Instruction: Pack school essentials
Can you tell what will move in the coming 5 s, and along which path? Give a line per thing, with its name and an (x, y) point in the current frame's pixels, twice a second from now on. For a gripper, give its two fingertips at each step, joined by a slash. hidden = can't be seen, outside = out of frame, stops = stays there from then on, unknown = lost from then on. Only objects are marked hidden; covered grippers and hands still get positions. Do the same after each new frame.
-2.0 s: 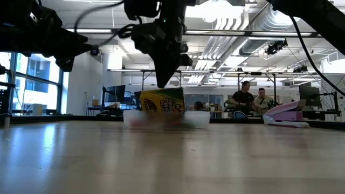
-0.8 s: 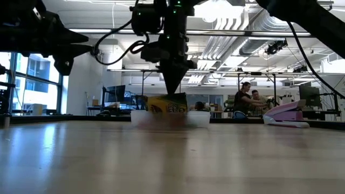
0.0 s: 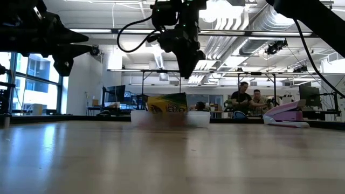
yellow and green Crayola box: (168, 109) (168, 109) (168, 109) (168, 109) (169, 109) (170, 105) (167, 90) (171, 85) (178, 97) (183, 107) (184, 110)
robot's right gripper: (184, 77)/(187, 79) (173, 73)/(175, 75) (169, 90)/(171, 89) (172, 104)/(174, 100) (173, 102)/(175, 101) (174, 95)/(175, 95) (169, 81)/(170, 82) (176, 77)/(176, 79) (185, 91)/(185, 94) (189, 98)/(189, 104) (187, 89)/(188, 96)

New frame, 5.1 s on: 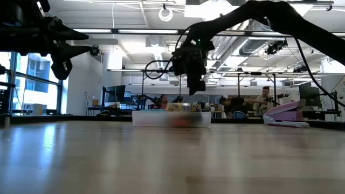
robot's left gripper: (91, 47)/(89, 38) (91, 48)/(89, 38) (92, 47)/(90, 38) (96, 33)/(95, 25) (112, 57)/(114, 52) (130, 78)/(134, 73) (133, 105)/(139, 100) (130, 124)/(138, 120) (132, 126)/(140, 122) stops
robot's right gripper: (189, 87)/(191, 94) (187, 101)/(187, 104) (185, 93)/(186, 96) (183, 81)/(184, 84) (184, 83)/(186, 85) (188, 83)/(191, 85) (188, 93)/(191, 95) (185, 103)/(188, 104) (186, 113)/(189, 115) (189, 111)/(191, 113) (189, 108)/(191, 111)

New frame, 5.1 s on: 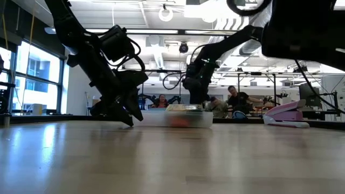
yellow and green Crayola box: (184, 112) (184, 112) (187, 111) (187, 111) (187, 111) (192, 111) (168, 113) (169, 112) stops
clear pencil case with teal lid: (173, 118) (174, 114) (174, 118) (174, 119) (174, 119) (181, 116) (161, 112) (160, 110) (161, 108) (161, 106) (160, 104)
robot's left gripper: (134, 124)/(142, 120) (134, 124)/(142, 120) (136, 123)/(144, 118) (136, 123)/(144, 118) (136, 123)/(144, 118) (144, 116)/(153, 110) (145, 117)/(153, 110) (141, 125)/(149, 120) (146, 125)/(154, 119) stops
robot's right gripper: (189, 108)/(192, 110) (190, 97)/(192, 99) (185, 93)/(187, 95) (193, 110)/(194, 111) (196, 116)/(196, 117) (193, 109)/(193, 109) (188, 102)/(188, 102) (183, 96)/(183, 96) (181, 91)/(181, 91) (181, 86)/(181, 86) (181, 82)/(181, 82)

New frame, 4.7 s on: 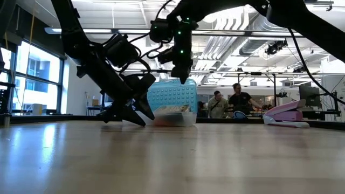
clear pencil case with teal lid: (161, 105) (160, 103) (160, 107) (159, 110) (158, 114) (158, 114) (158, 114) (158, 114) (158, 114) (159, 114) (162, 115)
robot's left gripper: (145, 125)/(153, 119) (145, 124)/(153, 119) (145, 124)/(153, 119) (146, 124)/(153, 120) (139, 120)/(146, 115) (136, 89)/(141, 84) (132, 68)/(136, 64) (127, 78)/(131, 75) (134, 92)/(138, 89) (132, 105)/(136, 102) (129, 106)/(133, 103)
robot's right gripper: (181, 85)/(181, 85) (179, 80)/(179, 80) (174, 79)/(174, 78) (169, 85)/(170, 84) (173, 75)/(174, 74) (181, 57)/(183, 57) (194, 49)/(196, 49) (181, 69)/(183, 71) (173, 90)/(175, 91) (178, 104)/(180, 105) (184, 104)/(187, 105)

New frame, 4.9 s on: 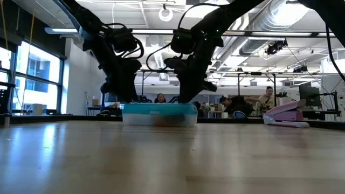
yellow and green Crayola box: (173, 115) (183, 115) (187, 116) stops
clear pencil case with teal lid: (160, 115) (169, 115) stops
robot's left gripper: (131, 106)/(136, 103) (129, 107)/(134, 103) (130, 106)/(134, 102) (131, 82)/(134, 76) (120, 37)/(118, 24) (92, 25)/(86, 15) (71, 22)/(71, 21) (63, 6)/(63, 6) (71, 19)/(71, 19) (73, 18)/(73, 17) (73, 18)/(73, 17)
robot's right gripper: (181, 104)/(184, 106) (194, 103)/(196, 104) (196, 103)/(199, 104) (196, 84)/(198, 85) (193, 60)/(195, 62) (192, 34)/(193, 36) (202, 22)/(203, 25) (204, 21)/(205, 24) (220, 7)/(220, 10) (246, 14)/(245, 17) (269, 11)/(265, 16)

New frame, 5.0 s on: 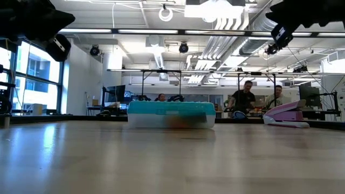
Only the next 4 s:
robot's right gripper: (269, 11)/(265, 16) (269, 40)/(266, 44) (268, 48)/(265, 52) (272, 61)/(270, 64) stops

